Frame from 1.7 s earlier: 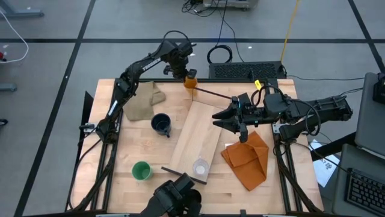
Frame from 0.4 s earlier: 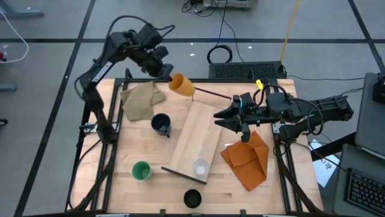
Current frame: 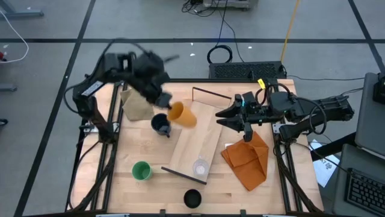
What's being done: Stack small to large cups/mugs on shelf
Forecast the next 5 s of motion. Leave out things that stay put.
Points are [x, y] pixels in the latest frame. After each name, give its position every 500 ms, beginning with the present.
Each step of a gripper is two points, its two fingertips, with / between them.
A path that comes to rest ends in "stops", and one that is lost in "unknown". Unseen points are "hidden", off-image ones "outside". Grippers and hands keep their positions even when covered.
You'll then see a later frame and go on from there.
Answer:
orange cup: [182, 115] [176, 139] [171, 147] [171, 152] [174, 156] [176, 158] [177, 158] [177, 159] stops
robot's left gripper: [171, 109]/[171, 109] [166, 140]/[166, 140] [161, 145]/[161, 145] [163, 144]/[163, 144] [166, 151]/[166, 151] [169, 153]/[169, 153] [170, 153]/[170, 153] stops
robot's right gripper: [217, 121]/[216, 115] [220, 132]/[218, 126] [221, 135]/[219, 129] stops

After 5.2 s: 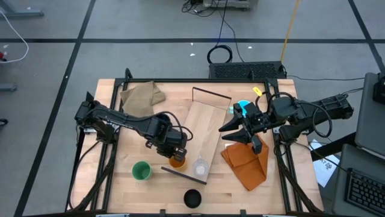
robot's left gripper: [170, 157]/[170, 157] [173, 155]/[173, 155] [169, 155]/[171, 156] [169, 154]/[171, 155] [173, 153]/[174, 154] [174, 154]/[177, 155] [177, 149]/[183, 152] [180, 140]/[185, 144] [180, 123]/[183, 130] [174, 108]/[178, 115] [172, 95]/[176, 102]
robot's right gripper: [222, 137]/[219, 131] [222, 137]/[219, 131] [222, 137]/[219, 131] [222, 138]/[220, 132] [222, 138]/[220, 132] [222, 139]/[220, 132] [222, 137]/[219, 131] [219, 129]/[218, 123] [224, 125]/[225, 120] [230, 123]/[232, 120] [239, 108]/[243, 105]

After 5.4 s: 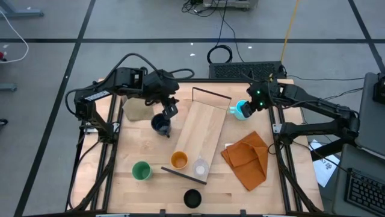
light blue mug: [241, 110] [241, 110] [241, 110] [241, 110] [241, 110] [241, 110] [241, 110] [241, 111] [242, 112] [243, 115] [245, 118]
robot's right gripper: [242, 108]/[246, 106] [244, 113]/[247, 110] [242, 113]/[245, 109] [242, 115]/[245, 111] [246, 120]/[248, 116] [247, 114]/[249, 109] [246, 112]/[247, 107] [247, 111]/[248, 107] [246, 115]/[247, 110] [246, 116]/[246, 112] [250, 119]/[250, 119]

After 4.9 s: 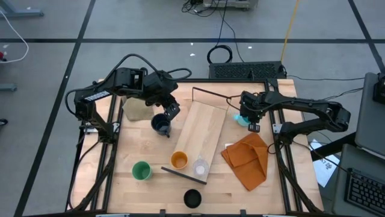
light blue mug: [245, 118] [247, 121] [247, 121] [247, 121] [247, 121] [247, 121] [247, 121] [246, 121] [242, 122] [238, 123] [224, 127]
robot's right gripper: [250, 119]/[250, 119] [248, 117]/[248, 117] [245, 122]/[247, 116] [247, 127]/[248, 119] [250, 129]/[251, 121] [249, 125]/[249, 123] [249, 124]/[249, 124] [251, 125]/[251, 125] [250, 121]/[250, 121] [243, 127]/[243, 127] [229, 131]/[229, 131]

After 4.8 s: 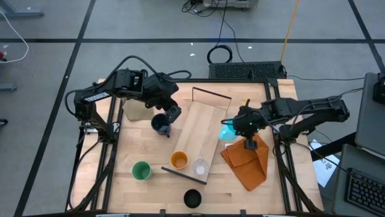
light blue mug: [229, 130] [215, 123] [207, 122] [206, 120] [204, 120] [201, 122] [200, 123] [200, 123] [200, 121] [193, 115] [188, 111]
robot's left gripper: [176, 104]/[180, 109] [179, 107]/[183, 112] [189, 116]/[192, 123] [190, 116]/[193, 123] [193, 117]/[197, 124] [195, 118]/[198, 125] [195, 119]/[198, 126] [192, 120]/[195, 124] [193, 122]/[194, 123] [189, 117]/[190, 118] [183, 119]/[184, 121]
robot's right gripper: [235, 134]/[235, 134] [220, 127]/[220, 127] [215, 126]/[215, 126] [214, 122]/[214, 122] [212, 125]/[212, 125] [208, 126]/[208, 126] [206, 127]/[206, 127] [207, 127]/[207, 127] [207, 127]/[207, 127] [214, 118]/[214, 118] [222, 109]/[222, 109]

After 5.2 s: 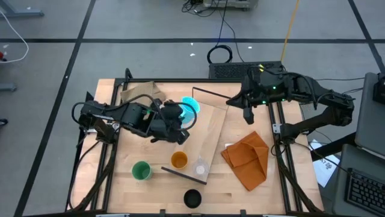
light blue mug: [188, 110] [183, 118] [178, 124] [175, 124] [173, 125] [175, 125] [178, 125] [181, 127] [186, 131] [188, 132] [190, 133]
robot's left gripper: [182, 116]/[183, 117] [180, 122]/[182, 123] [172, 131]/[174, 132] [178, 137]/[179, 138] [181, 140]/[181, 140] [185, 142]/[185, 142] [180, 140]/[180, 140] [177, 142]/[177, 142] [182, 146]/[181, 146] [184, 148]/[184, 149] [186, 147]/[185, 148]

